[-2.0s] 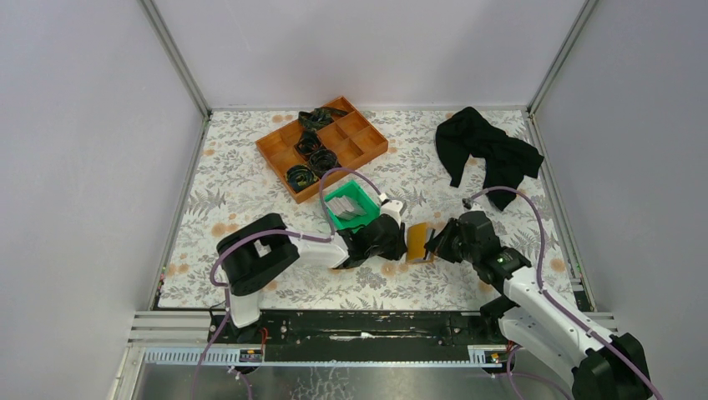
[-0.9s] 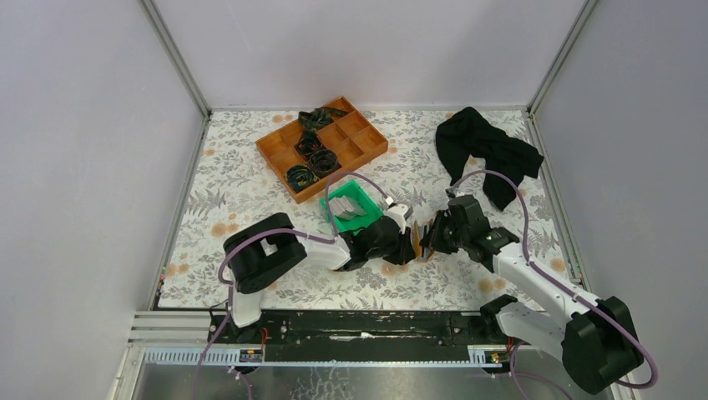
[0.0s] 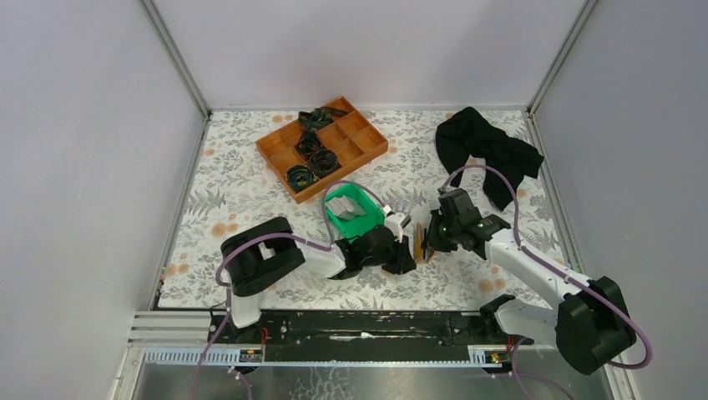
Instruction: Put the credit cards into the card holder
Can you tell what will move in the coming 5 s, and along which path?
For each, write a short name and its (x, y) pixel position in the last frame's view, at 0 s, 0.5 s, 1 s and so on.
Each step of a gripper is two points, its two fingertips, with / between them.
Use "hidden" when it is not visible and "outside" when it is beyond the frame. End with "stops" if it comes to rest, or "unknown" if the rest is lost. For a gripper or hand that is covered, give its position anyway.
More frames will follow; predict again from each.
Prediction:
robot's left gripper: (412, 263)/(416, 265) (389, 266)/(392, 268) (407, 238)/(411, 238) (406, 230)/(410, 230) (415, 229)/(419, 228) (419, 229)/(423, 229) (423, 229)/(426, 228) (419, 231)/(423, 231) (403, 248)/(407, 248) stops

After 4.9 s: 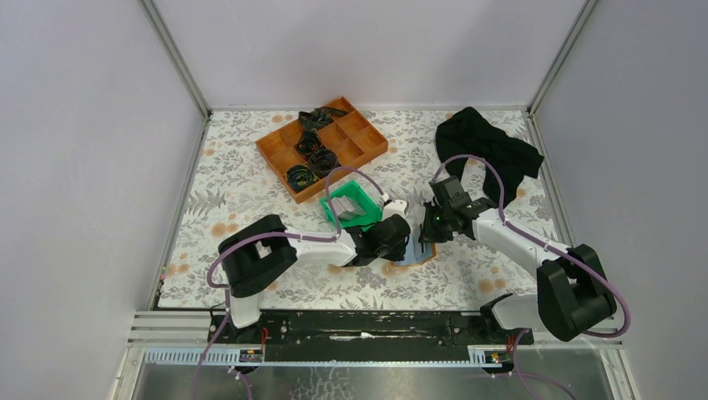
robot's left gripper: (400, 247)/(403, 248) (401, 246)/(404, 247) (398, 245)/(402, 246) (384, 247)/(389, 248) (376, 248)/(382, 249) stops
robot's right gripper: (421, 240)/(421, 240) (417, 244)/(417, 244) (415, 246)/(415, 246) (410, 246)/(410, 246) (409, 246)/(409, 246) (407, 247)/(407, 247) (402, 247)/(404, 248) (398, 248)/(408, 250) (405, 251)/(419, 252) (418, 251)/(420, 251) (416, 249)/(416, 249)

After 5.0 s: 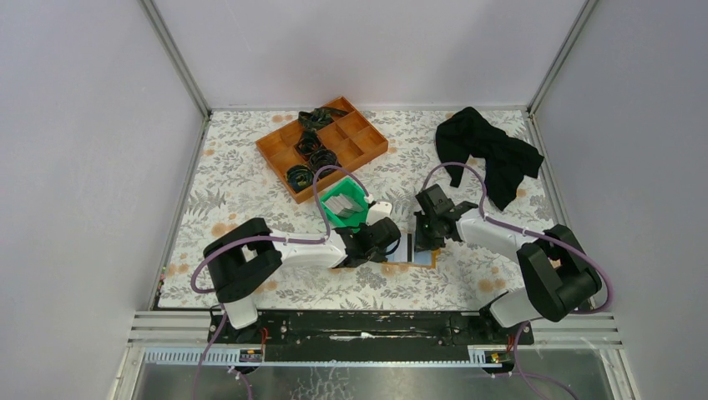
green plastic bin: (346, 206) (346, 206) (346, 206) (349, 207) (354, 212) (357, 215) (356, 217) (355, 218) stops
robot's left gripper: (379, 249)/(382, 250) (380, 250)/(382, 250) (380, 250)/(382, 250) (366, 249)/(372, 251) (363, 228)/(374, 230) (319, 222)/(340, 218) (310, 220)/(331, 215) stops
robot's right gripper: (416, 249)/(416, 249) (408, 248)/(408, 248) (405, 248)/(405, 248) (404, 246)/(407, 246) (391, 220)/(401, 219) (352, 185)/(364, 182) (338, 194)/(350, 190) (339, 202)/(349, 199) stops

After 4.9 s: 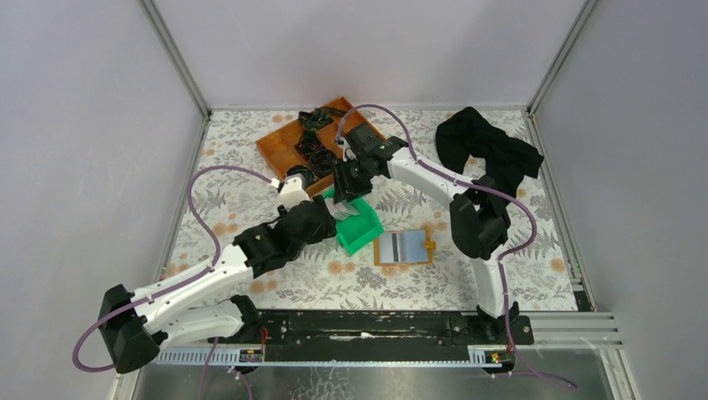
white credit card with black stripe: (345, 209) (344, 209) (344, 209) (342, 209) (341, 209) (341, 209) (341, 209) (342, 207) (346, 204) (355, 193) (368, 215)
robot's left gripper: (313, 224)/(334, 219) (309, 229)/(330, 224) (307, 232)/(328, 228) (307, 233)/(327, 229) (308, 231)/(329, 227) (309, 230)/(330, 226) (309, 228)/(329, 224) (310, 227)/(330, 223) (311, 222)/(331, 219) (318, 198)/(337, 195) (356, 199)/(364, 201)
robot's right gripper: (335, 202)/(347, 200) (336, 203)/(344, 202) (334, 204)/(344, 203) (338, 206)/(342, 206) (337, 202)/(340, 202) (337, 202)/(340, 202) (337, 203)/(339, 202) (345, 195)/(345, 195) (353, 195)/(353, 195) (360, 182)/(360, 182) (378, 205)/(378, 205)

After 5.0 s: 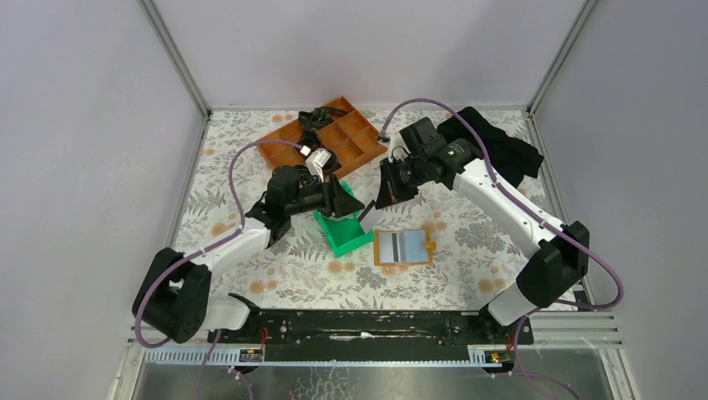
white credit card with black stripe: (370, 217) (368, 222) (372, 225) (374, 224) (396, 245) stops
robot's left gripper: (357, 200)/(364, 202) (367, 211)/(370, 214) (370, 217)/(370, 217) (371, 218)/(371, 218) (393, 237)/(393, 237) stops
robot's right gripper: (378, 206)/(378, 206) (379, 211)/(379, 211) (379, 210)/(379, 210) (379, 207)/(386, 207) (409, 209)/(414, 209) (421, 230)/(421, 230) (421, 238)/(421, 238) (421, 243)/(421, 243) stops

